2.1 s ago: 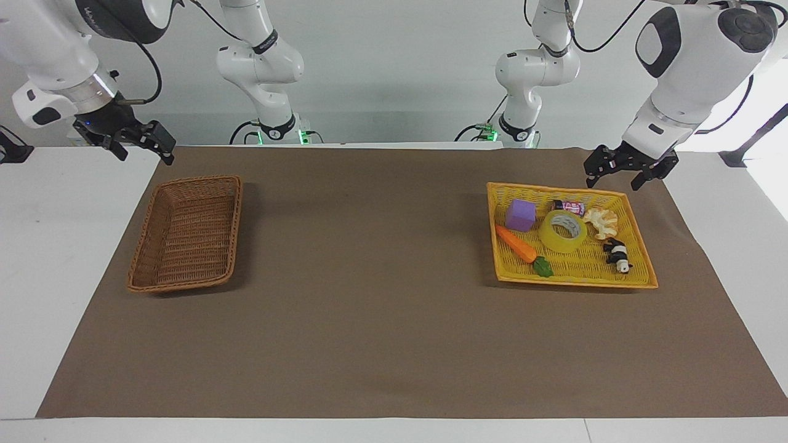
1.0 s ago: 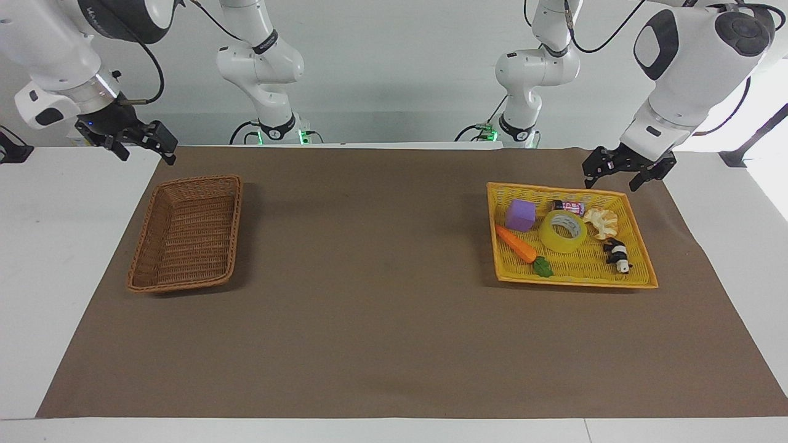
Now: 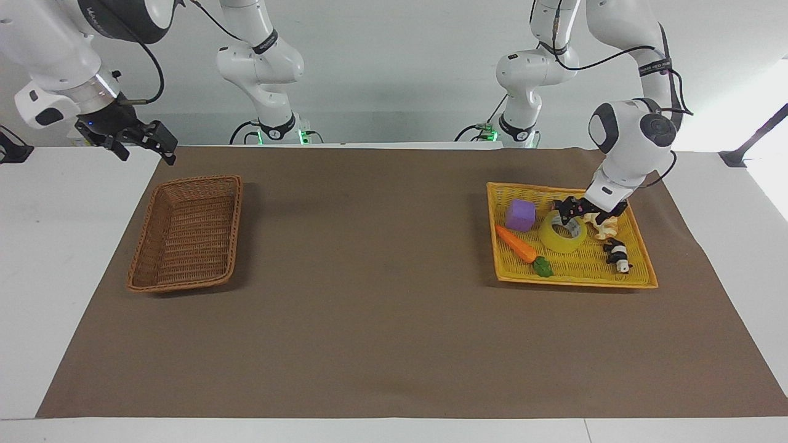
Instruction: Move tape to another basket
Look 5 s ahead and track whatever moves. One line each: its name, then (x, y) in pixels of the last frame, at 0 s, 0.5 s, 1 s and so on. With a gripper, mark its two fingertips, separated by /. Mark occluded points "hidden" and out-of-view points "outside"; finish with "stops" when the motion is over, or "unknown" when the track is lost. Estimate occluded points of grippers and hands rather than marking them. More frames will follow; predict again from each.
yellow tape roll: (563, 231) (563, 231) (562, 231) (564, 229) (583, 229) (484, 227) (436, 206) (403, 193) stops
robot's left gripper: (566, 224)/(598, 223) (565, 226)/(594, 225) (562, 233)/(585, 232) (568, 235)/(576, 235) (595, 234)/(604, 235) (492, 233)/(500, 233) (443, 214)/(450, 215) (406, 199)/(414, 201) stops
robot's right gripper: (128, 157)/(171, 161) (128, 157)/(171, 161) (128, 157)/(171, 161) (128, 157)/(171, 161) (128, 157)/(171, 161) (128, 157)/(171, 161) (138, 157)/(181, 155) (200, 161)/(232, 143) (257, 163)/(275, 139) (331, 175)/(351, 148) (358, 193)/(377, 175)

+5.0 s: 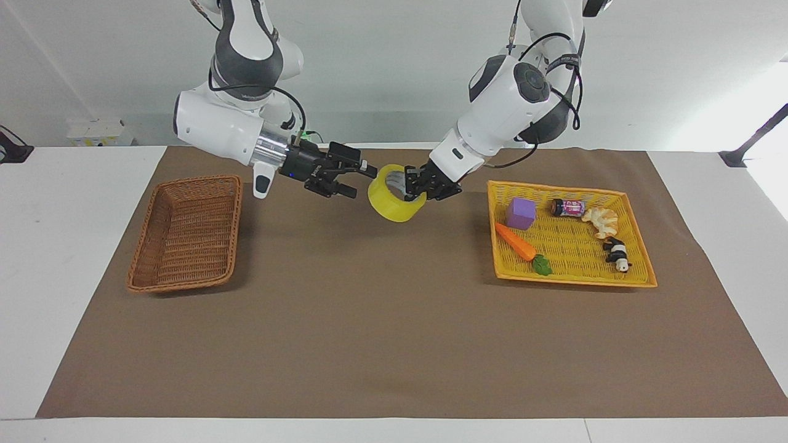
yellow tape roll: (398, 193) (398, 193) (398, 193) (398, 192) (398, 192) (396, 193) (393, 193) (346, 195) (260, 201) (209, 211) (200, 217)
robot's left gripper: (408, 203)/(416, 205) (408, 202)/(416, 204) (408, 201)/(416, 203) (408, 201)/(416, 202) (409, 200)/(417, 202) (410, 188)/(436, 193) (471, 175)/(505, 177) (577, 195)/(611, 192) (619, 195)/(658, 194) stops
robot's right gripper: (357, 193)/(376, 174) (368, 190)/(388, 174) (375, 188)/(396, 170) (379, 189)/(395, 175) (381, 190)/(393, 179) (379, 191)/(391, 180) (376, 191)/(388, 181) (347, 194)/(357, 184) (233, 198)/(240, 188) (187, 214)/(192, 205) (186, 217)/(193, 207)

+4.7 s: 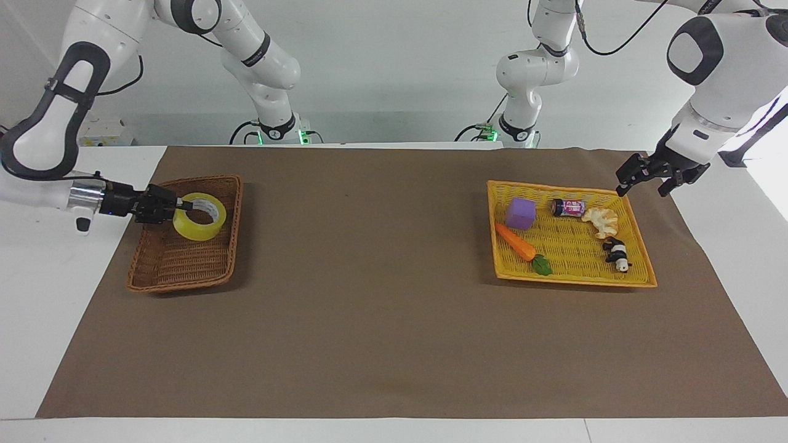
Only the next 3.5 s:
robot's right gripper: (187, 217)/(193, 207) (187, 218)/(194, 208) (187, 221)/(194, 211) (173, 229)/(189, 211) (156, 227)/(184, 206) (157, 198)/(195, 187) (145, 174)/(187, 170) (144, 169)/(190, 169)

